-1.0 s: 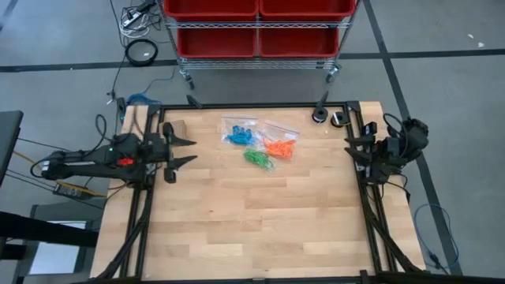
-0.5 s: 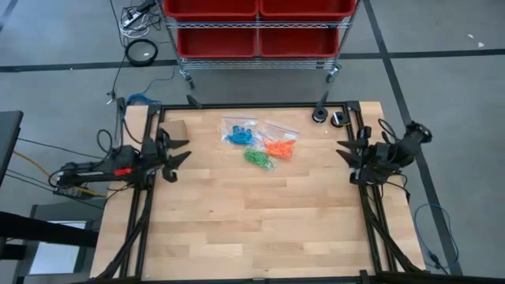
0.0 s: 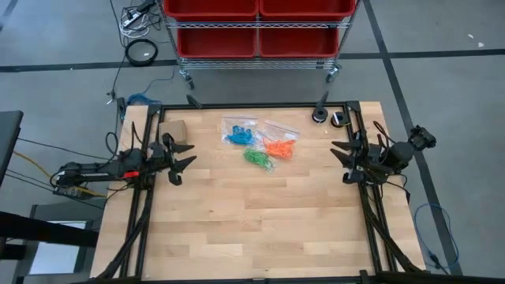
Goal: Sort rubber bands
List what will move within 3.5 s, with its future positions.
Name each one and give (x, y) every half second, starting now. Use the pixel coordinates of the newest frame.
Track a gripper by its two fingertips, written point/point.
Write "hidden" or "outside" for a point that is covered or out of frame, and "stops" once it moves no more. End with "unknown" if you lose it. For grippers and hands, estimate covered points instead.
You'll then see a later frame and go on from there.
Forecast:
robot's right gripper: (331, 149)/(332, 143) (326, 148)/(328, 144) (326, 140)/(329, 136) stops

